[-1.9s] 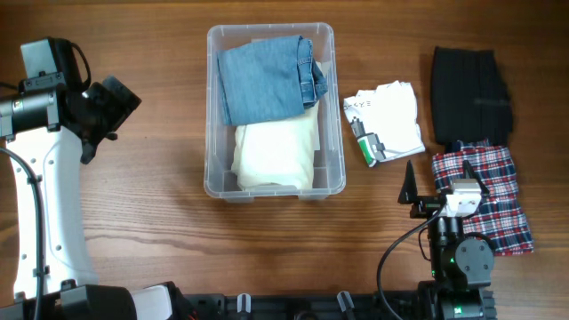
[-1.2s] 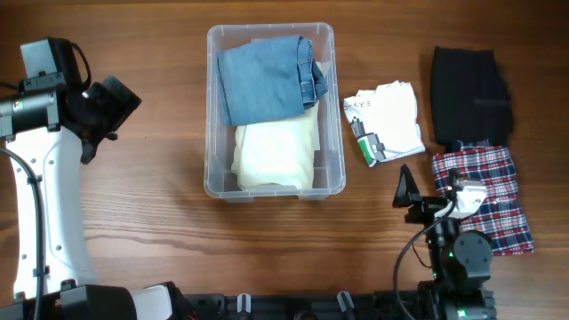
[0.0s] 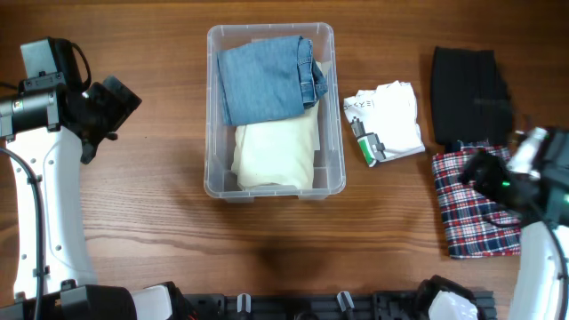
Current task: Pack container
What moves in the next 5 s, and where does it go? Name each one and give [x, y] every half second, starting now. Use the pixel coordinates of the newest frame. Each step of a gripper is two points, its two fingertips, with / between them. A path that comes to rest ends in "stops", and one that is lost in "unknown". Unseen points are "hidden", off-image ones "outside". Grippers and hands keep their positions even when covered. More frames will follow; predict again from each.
folded red plaid cloth: [481, 201] [481, 201] [481, 201] [481, 201] [481, 201] [479, 200] [479, 199] [478, 199] [463, 201] [472, 189] [465, 145]
robot's right gripper: [468, 167]/[512, 193] [513, 179]/[537, 222] [506, 218]/[513, 266] [505, 219]/[511, 265] [495, 218]/[503, 263] [488, 218]/[496, 260] [495, 219]/[501, 252] [493, 219]/[497, 241] [482, 225]/[482, 227] [503, 204]/[503, 207] [502, 137]/[504, 139]

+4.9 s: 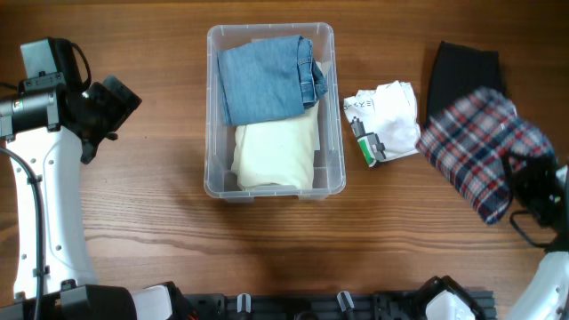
folded red plaid cloth: [485, 153] [385, 112] [304, 94] [276, 110] [275, 128] [270, 144] [274, 148] stops
robot's right gripper: [508, 157]/[509, 160] [421, 84]/[424, 85] [307, 85]/[310, 85] [292, 97]/[296, 97] [283, 116]/[287, 116] [278, 130]/[281, 130] [291, 133]/[299, 132] [304, 123]/[329, 117] [314, 116]/[333, 110] [305, 136]/[306, 136] [304, 157]/[304, 157]

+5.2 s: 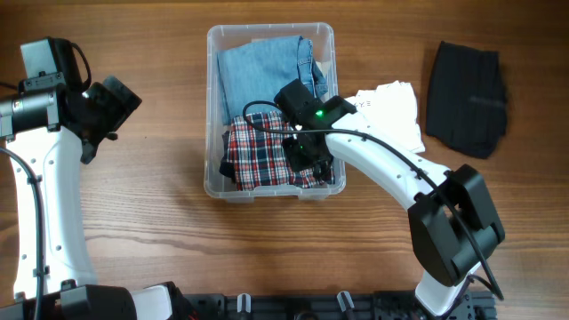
robot's right gripper: [302, 159]/[303, 159] [300, 155]/[300, 155] [274, 140]/[274, 140] [259, 161]/[261, 160] [314, 114]/[332, 111] [455, 93]/[499, 122] [479, 92]/[522, 118] [481, 83]/[522, 101] [488, 83]/[528, 95] [476, 94]/[513, 104] [472, 97]/[506, 109]

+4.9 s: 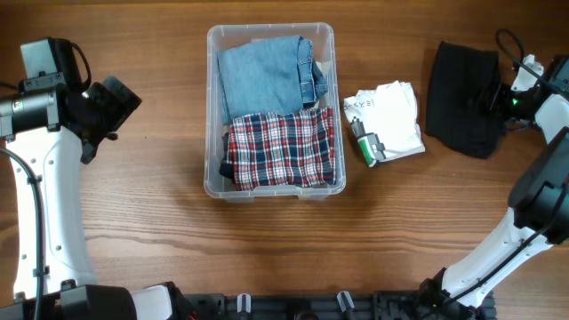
folded black garment: [466, 99] [468, 98] [473, 60] [404, 37] [284, 45] [270, 66] [274, 77] [274, 81] stops
robot's right gripper: [474, 96]/[508, 107] [483, 100]/[484, 101] [515, 69]/[518, 71] [412, 11]/[416, 11] [284, 37]/[288, 36] [286, 65]/[289, 65] [289, 71]/[293, 71] [276, 70]/[306, 75] [291, 26]/[320, 23] [288, 22]/[289, 21] [275, 34]/[275, 34]

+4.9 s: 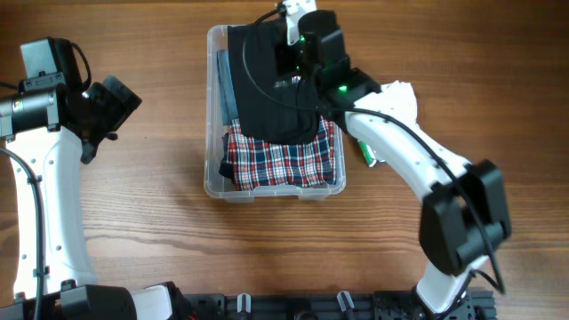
folded white printed T-shirt: [385, 123] [385, 123] [385, 123] [385, 123] [385, 123] [385, 123] [385, 123] [385, 122] [386, 121] [387, 120] [400, 83]
robot's right gripper: [277, 28]/[278, 28] [269, 57]/[270, 57] [270, 62]/[270, 62] [276, 60]/[279, 59] [311, 69]/[312, 69] [375, 93]/[376, 93] [403, 99]/[443, 105] [394, 113]/[435, 112] [384, 122]/[422, 121] [396, 120]/[398, 120] [412, 81]/[416, 81]

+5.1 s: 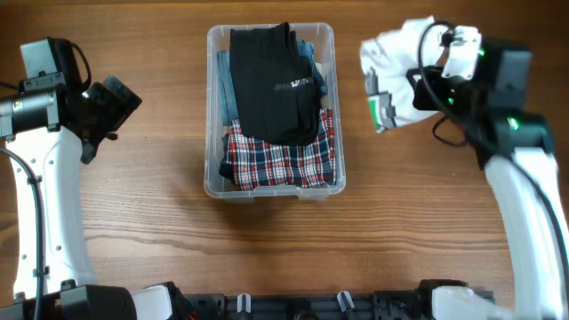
folded white printed T-shirt: [403, 74] [318, 107] [299, 118] [279, 130] [263, 140] [261, 143] stops
robot's right gripper: [410, 72]/[414, 72] [331, 108]/[334, 108] [268, 136]/[272, 136] [266, 138]/[270, 139] [265, 133]/[287, 140] [268, 126]/[300, 124] [283, 127]/[283, 126] [280, 138]/[280, 138] [281, 147]/[281, 147] [283, 122]/[283, 122] [280, 123]/[281, 123]

